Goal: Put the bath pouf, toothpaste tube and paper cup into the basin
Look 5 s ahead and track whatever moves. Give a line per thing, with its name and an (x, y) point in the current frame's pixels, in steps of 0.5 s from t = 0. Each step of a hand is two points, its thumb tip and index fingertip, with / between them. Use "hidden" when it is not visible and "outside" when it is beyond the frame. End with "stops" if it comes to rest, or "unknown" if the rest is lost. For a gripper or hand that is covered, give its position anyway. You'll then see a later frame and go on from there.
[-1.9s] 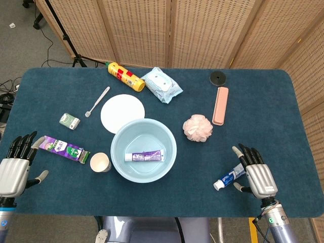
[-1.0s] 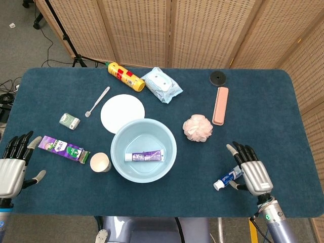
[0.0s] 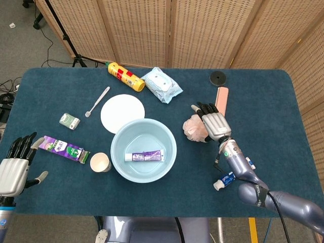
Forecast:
pink bath pouf: (197, 128) (197, 130) (199, 132) (199, 128) (178, 132) (155, 142) (147, 140) (147, 138) stops
left robot hand: (47, 172)/(44, 138) (51, 174)/(49, 141) (54, 176)/(53, 143) (55, 177)/(55, 143) (56, 178)/(56, 144) (55, 178)/(56, 144) (56, 178)/(56, 145) (57, 180)/(57, 146) (57, 181)/(58, 147) (57, 182)/(59, 148) (58, 184)/(59, 150)
right robot hand: (203, 139)/(192, 106) (198, 141)/(191, 115) (197, 142)/(191, 121) (197, 137)/(190, 117) (178, 143)/(169, 122) (159, 155)/(147, 131) (165, 154)/(153, 129) (187, 161)/(177, 135) (206, 177)/(199, 151) (217, 183)/(211, 158) (225, 184)/(218, 160)

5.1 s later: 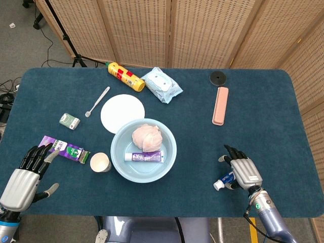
blue and white toothpaste tube: (235, 173) (235, 173) (235, 173) (235, 173) (234, 173) (231, 174) (231, 174) (231, 173) (228, 168) (218, 159) (201, 153)
left robot hand: (58, 184)/(59, 150) (58, 185)/(60, 152) (60, 186)/(62, 153) (61, 188)/(64, 155) (62, 189)/(65, 156) (62, 190)/(66, 156) (61, 189)/(64, 156) (60, 188)/(62, 155) (59, 187)/(60, 154) (57, 187)/(58, 153) (56, 187)/(57, 153)
right robot hand: (226, 185)/(219, 160) (234, 186)/(228, 161) (233, 181)/(229, 156) (236, 185)/(233, 161) (232, 189)/(230, 165) (224, 190)/(221, 166) (223, 190)/(221, 172) (224, 188)/(223, 173) (222, 180)/(221, 166) (215, 171)/(212, 156) (200, 166)/(195, 150)

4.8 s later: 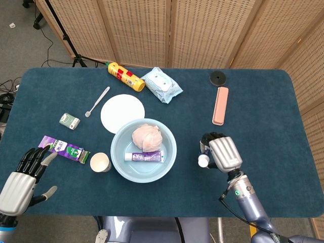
blue and white toothpaste tube: (208, 154) (191, 153) (174, 158) (162, 165) stops
left robot hand: (56, 187)/(57, 153) (56, 187)/(57, 153) (55, 187)/(55, 152) (54, 186)/(54, 152) (54, 186)/(53, 151) (55, 186)/(55, 152) (58, 184)/(59, 151) (64, 182)/(68, 148) (74, 178)/(83, 144) (89, 178)/(99, 148) (93, 175)/(102, 149)
right robot hand: (206, 167)/(202, 151) (191, 165)/(185, 149) (175, 171)/(168, 154) (168, 173)/(157, 148) (183, 170)/(172, 139) (208, 172)/(202, 142) (234, 176)/(233, 141) (247, 178)/(249, 140) (250, 179)/(254, 140) stops

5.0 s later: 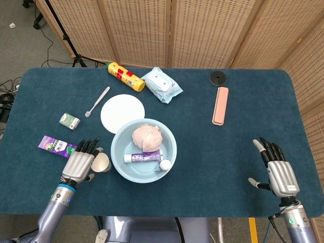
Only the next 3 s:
white paper cup: (101, 162) (103, 163) (92, 151) (115, 145) (128, 143) (127, 146) (127, 146)
left robot hand: (93, 175)/(102, 149) (98, 173)/(106, 151) (87, 161)/(92, 139) (109, 154)/(117, 125) (115, 149)/(125, 117) (88, 157)/(96, 124) (64, 168)/(70, 134)

